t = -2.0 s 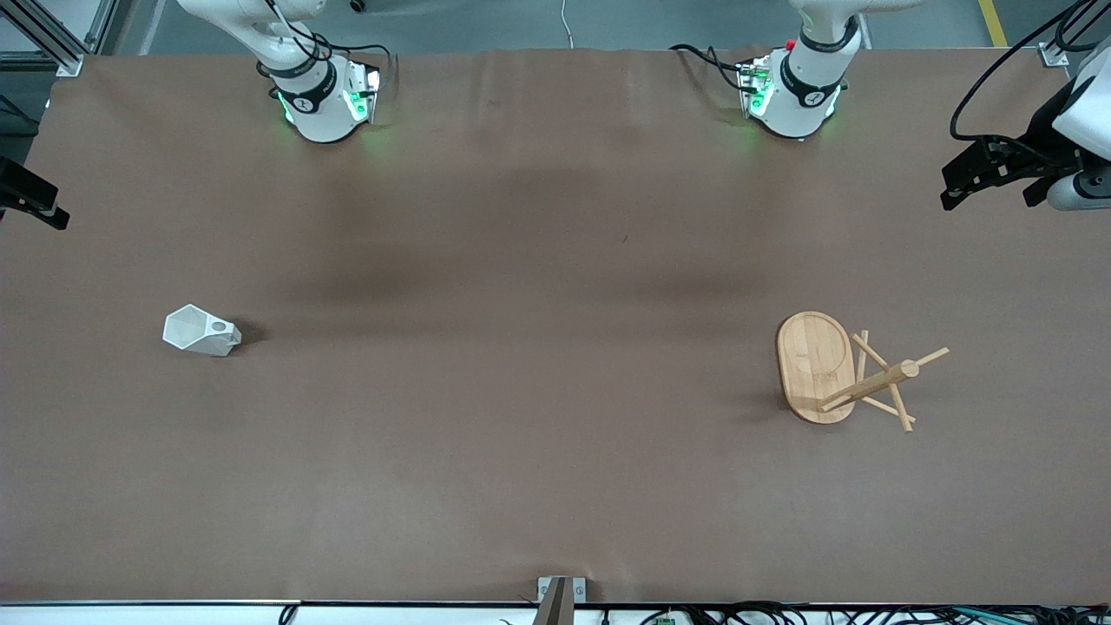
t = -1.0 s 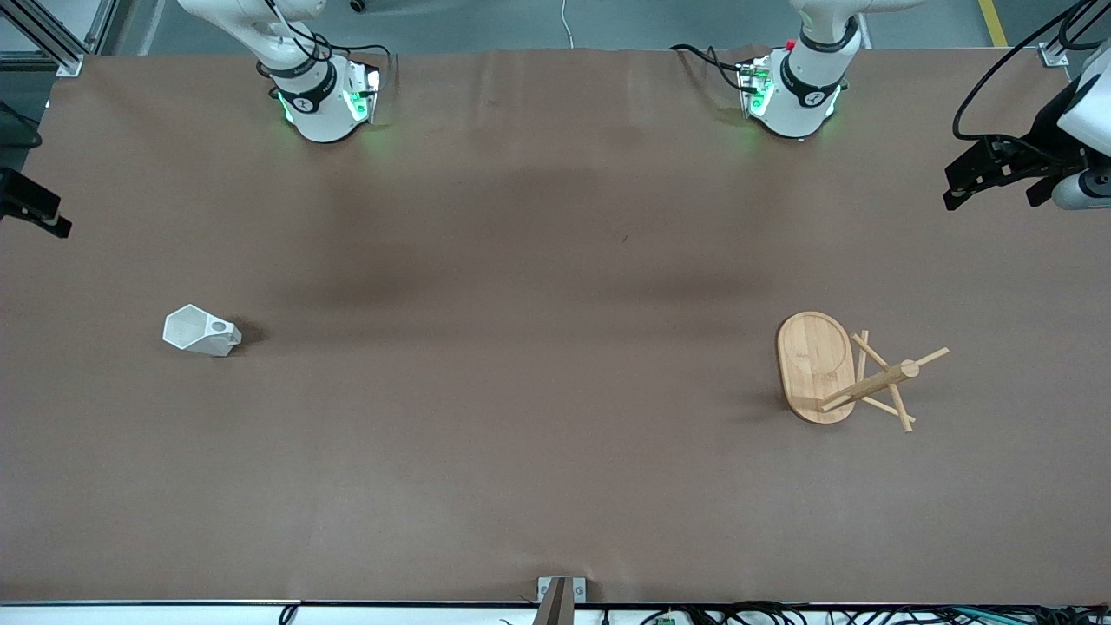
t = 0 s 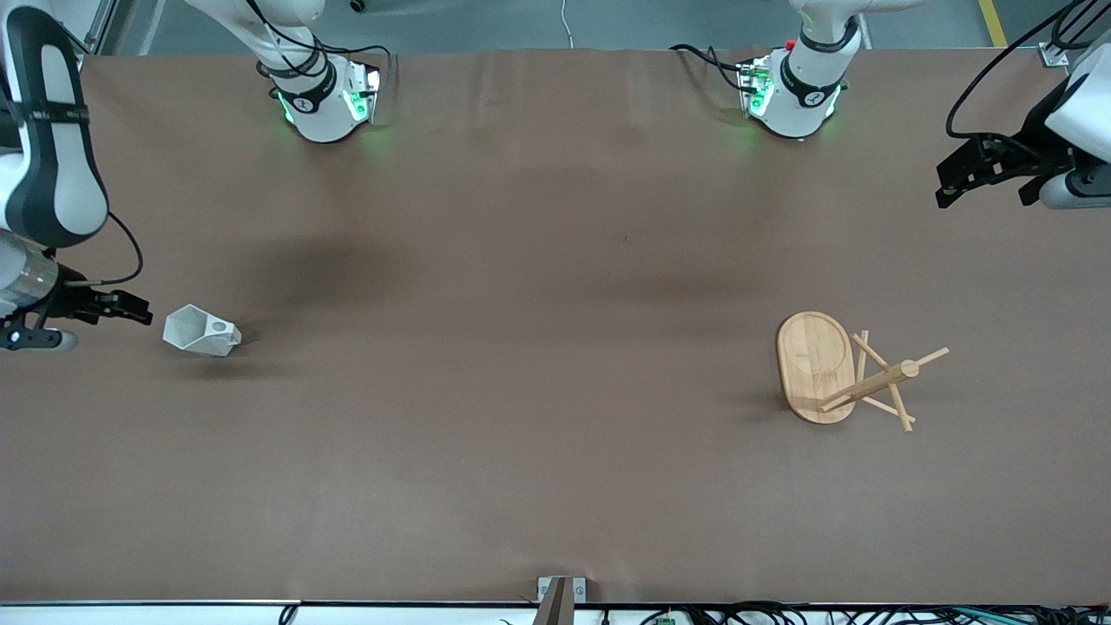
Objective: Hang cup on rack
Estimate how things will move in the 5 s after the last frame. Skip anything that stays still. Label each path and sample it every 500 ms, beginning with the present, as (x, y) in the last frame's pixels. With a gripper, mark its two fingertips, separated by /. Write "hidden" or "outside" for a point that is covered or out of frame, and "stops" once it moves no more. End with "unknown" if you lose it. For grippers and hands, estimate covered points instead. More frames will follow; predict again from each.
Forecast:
white faceted cup: (201, 330) (201, 330) (201, 331) (201, 332) (208, 334) (238, 329) (333, 308) (420, 275) (484, 236) (541, 212) (557, 199)
robot's left gripper: (942, 203)/(1018, 200) (937, 208)/(1012, 206) (929, 206)/(1005, 205) (929, 206)/(1004, 205) (929, 207)/(1005, 205) (924, 210)/(1001, 209) (912, 208)/(989, 209) (770, 179)/(843, 201) (665, 147)/(726, 188) (588, 149)/(635, 198) (572, 143)/(614, 193)
robot's right gripper: (95, 317)/(145, 318) (131, 322)/(175, 321) (152, 328)/(186, 327) (176, 332)/(178, 332) (160, 338)/(162, 338) (215, 333)/(217, 333) (318, 313)/(319, 313) (406, 283)/(407, 282) (474, 246)/(475, 245) (531, 222)/(531, 221) (542, 214)/(543, 213)

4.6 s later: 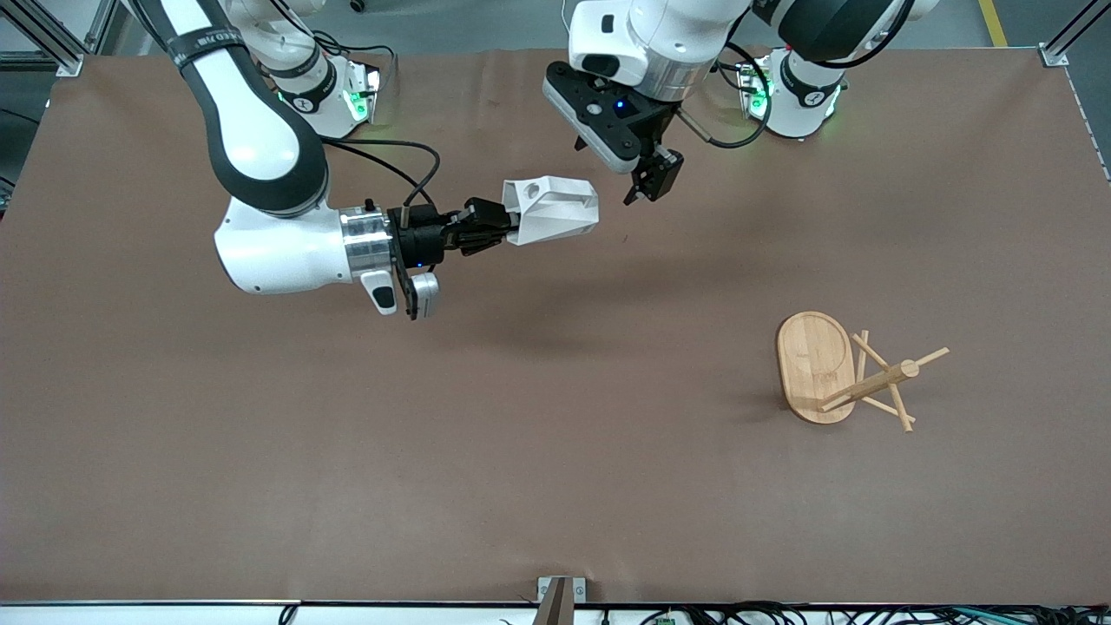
white faceted cup: (550, 208) (558, 198) (566, 187) (574, 189) (581, 201) (634, 248) (692, 279) (743, 290) (768, 296) (793, 302) (813, 310)
robot's left gripper: (583, 150)/(628, 199) (572, 146)/(613, 196) (571, 156)/(606, 207) (572, 159)/(599, 201) (583, 175)/(615, 214) (632, 224)/(679, 253) (673, 255)/(722, 265) (731, 259)/(779, 266) (775, 266)/(820, 278) (801, 271)/(844, 288) (808, 275)/(849, 294)
robot's right gripper: (535, 220)/(536, 219) (544, 212)/(545, 210) (560, 193)/(560, 192) (561, 194)/(561, 192) (539, 212)/(550, 187) (403, 284)/(426, 255) (221, 310)/(259, 292) (49, 275)/(113, 263) outside/(21, 201) outside/(10, 181) outside/(17, 193)

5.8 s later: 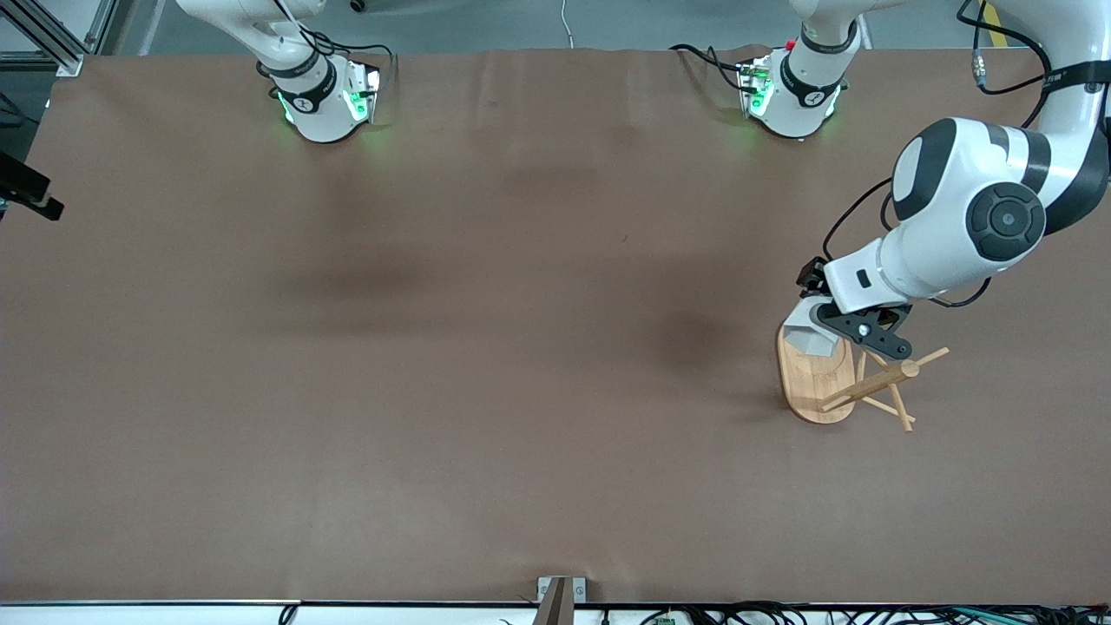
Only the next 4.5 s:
white faceted cup: (814, 326) (811, 332) (822, 335) (824, 340) (834, 351) (843, 357) (849, 359) stops
robot's left gripper: (807, 294)/(848, 314) (805, 299)/(846, 319) (816, 302)/(857, 322) (818, 308)/(859, 327) (826, 318)/(867, 337) (836, 324)/(877, 345) (843, 328)/(885, 349) (844, 331)/(895, 357) (873, 323)/(934, 344) (902, 302)/(974, 314)

